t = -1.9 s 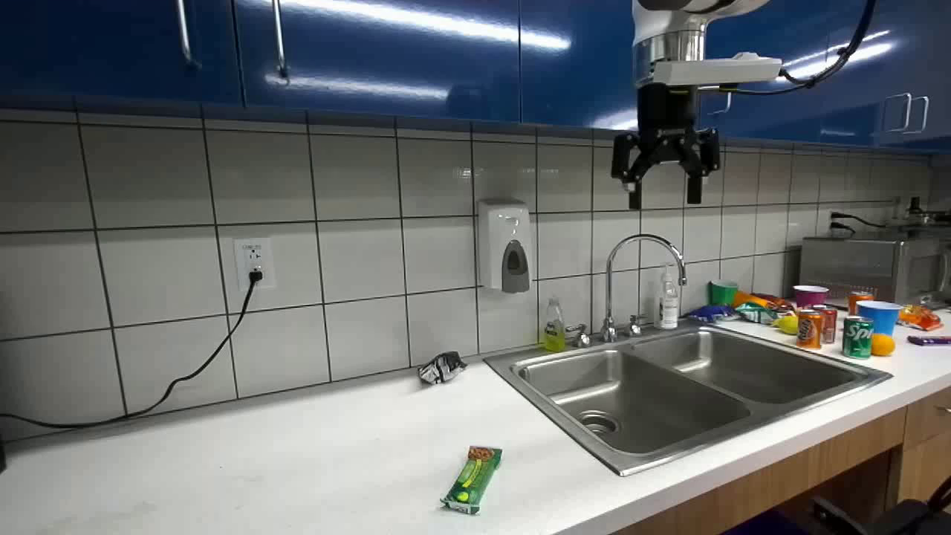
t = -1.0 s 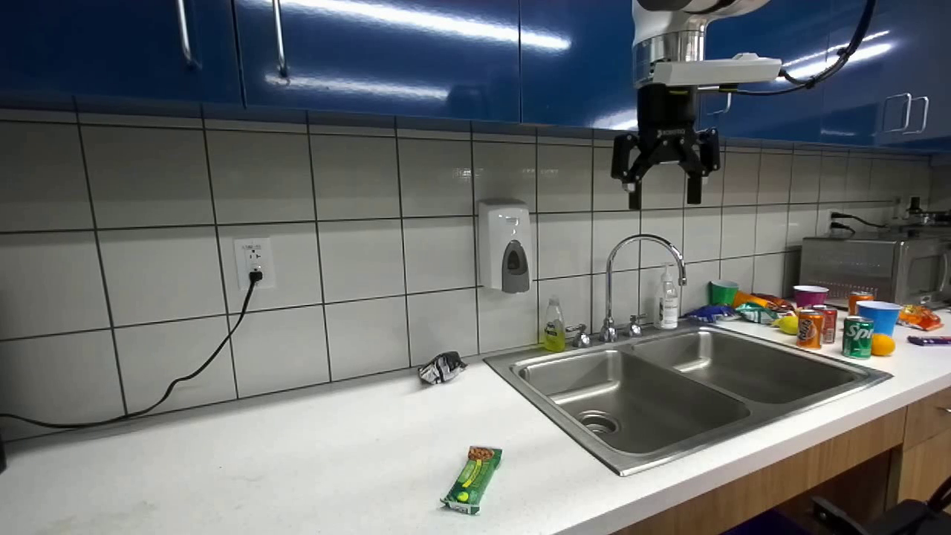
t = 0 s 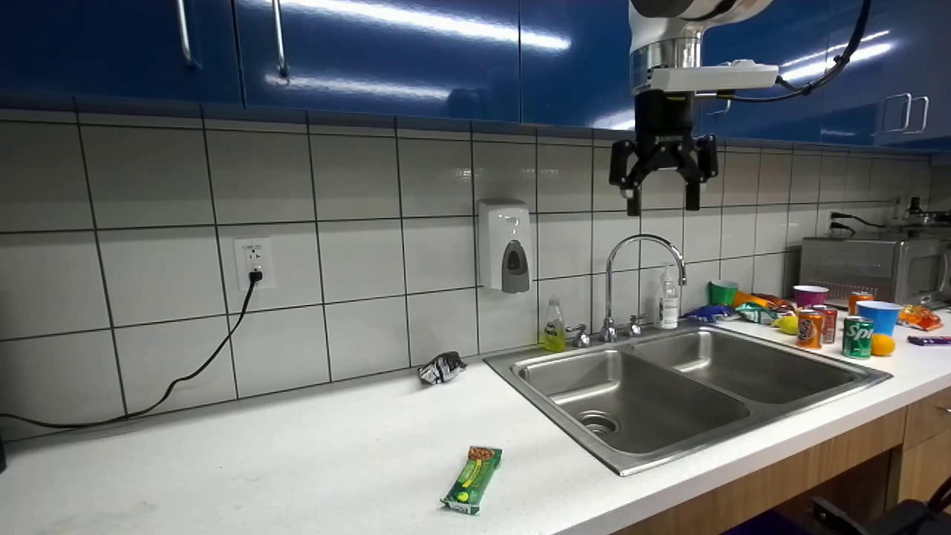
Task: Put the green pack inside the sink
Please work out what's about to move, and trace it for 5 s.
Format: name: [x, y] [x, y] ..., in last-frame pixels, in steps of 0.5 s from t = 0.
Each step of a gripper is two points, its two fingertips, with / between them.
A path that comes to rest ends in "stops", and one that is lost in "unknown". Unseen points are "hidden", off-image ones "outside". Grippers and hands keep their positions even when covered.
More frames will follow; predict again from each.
gripper: [689, 211]/[635, 216] [673, 233]/[619, 238] [654, 258]/[600, 264] [627, 291]/[575, 299] [610, 325]/[558, 337] [592, 359]/[540, 374] [574, 391]/[521, 409] [552, 413]/[496, 431] [531, 426]/[470, 443] [516, 442]/[453, 457] [503, 453]/[439, 467]

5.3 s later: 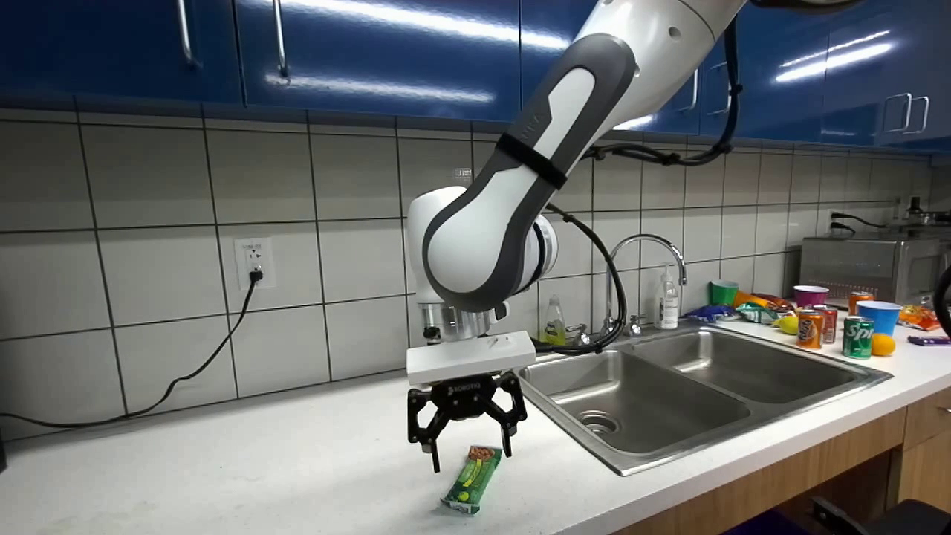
gripper: [504, 452]/[440, 467] [505, 451]/[442, 464] [502, 470]/[439, 482] [491, 479]/[428, 486] [493, 479]/[433, 480] [495, 479]/[438, 478] [495, 480]/[439, 477] [500, 477]/[446, 473] [494, 485]/[457, 482] [485, 486]/[461, 484] [479, 480]/[455, 477]

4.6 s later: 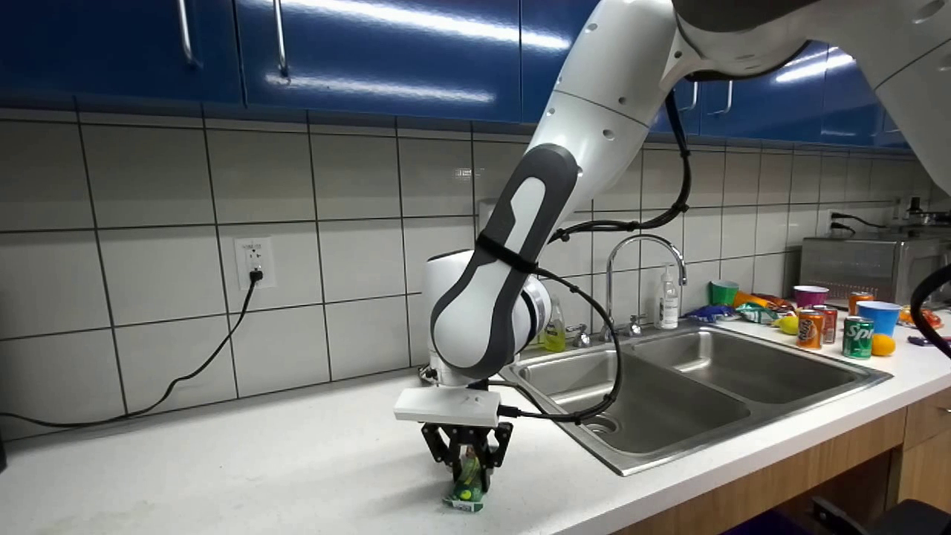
green snack pack: [470, 479] [463, 469] [453, 453] [452, 433] [453, 418] [463, 405] [472, 393] [483, 381] [507, 372] [530, 365] [557, 354]
gripper: [485, 486]/[461, 484] [476, 477]/[453, 474] [468, 462]/[444, 460] [465, 441]/[441, 441] [465, 426]/[440, 429] [469, 414]/[444, 418] [479, 400]/[454, 404] [494, 391]/[469, 395] [516, 382]/[492, 385] [540, 373]/[517, 376] [567, 365]/[543, 367]

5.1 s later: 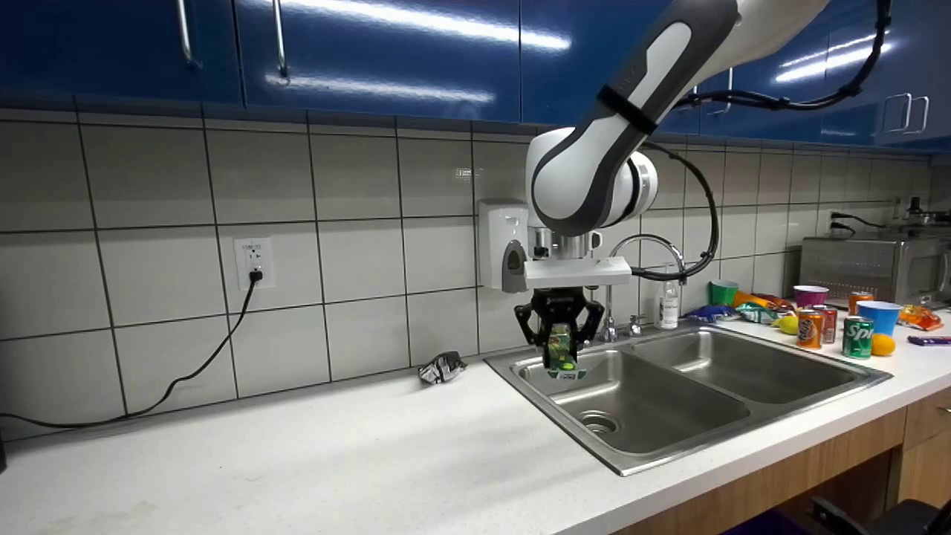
green snack pack: [560, 352] [588, 349] [602, 349] [602, 351] [605, 356] [612, 366] [618, 375] [624, 384] [629, 393] [631, 410] [626, 425]
gripper: [570, 364]/[547, 366] [598, 358]/[574, 358] [611, 357]/[588, 358] [611, 358]/[587, 358] [613, 365]/[590, 366] [621, 374]/[599, 375] [629, 383]/[608, 383] [635, 390]/[615, 390] [642, 403]/[622, 403] [642, 421]/[621, 421] [635, 436]/[615, 436]

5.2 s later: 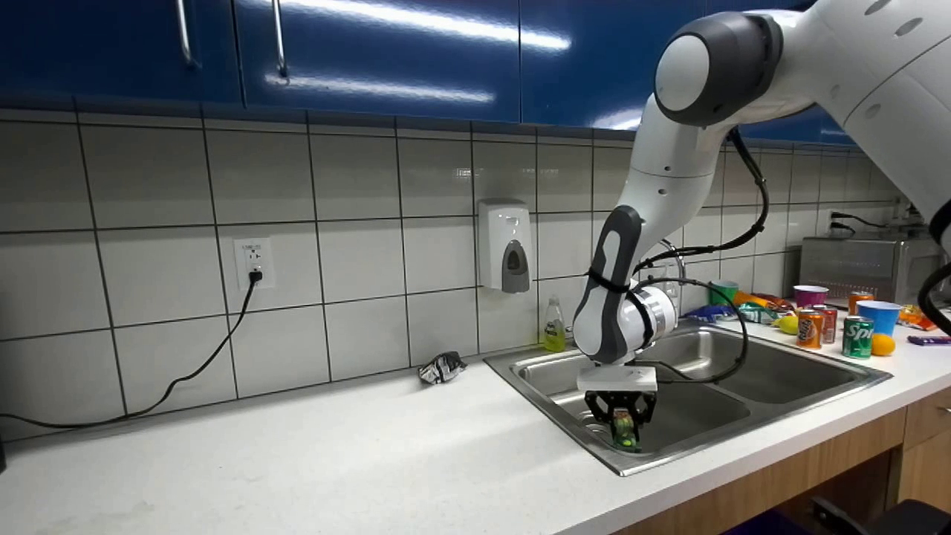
gripper: [637, 439]/[617, 439] [641, 446]/[622, 445] [643, 453]/[624, 452] [644, 456]/[625, 455] [652, 456]/[618, 454] [644, 431]/[604, 429] [645, 414]/[602, 413] [656, 403]/[611, 409] [650, 395]/[605, 402] [655, 394]/[608, 402] [666, 387]/[616, 397]

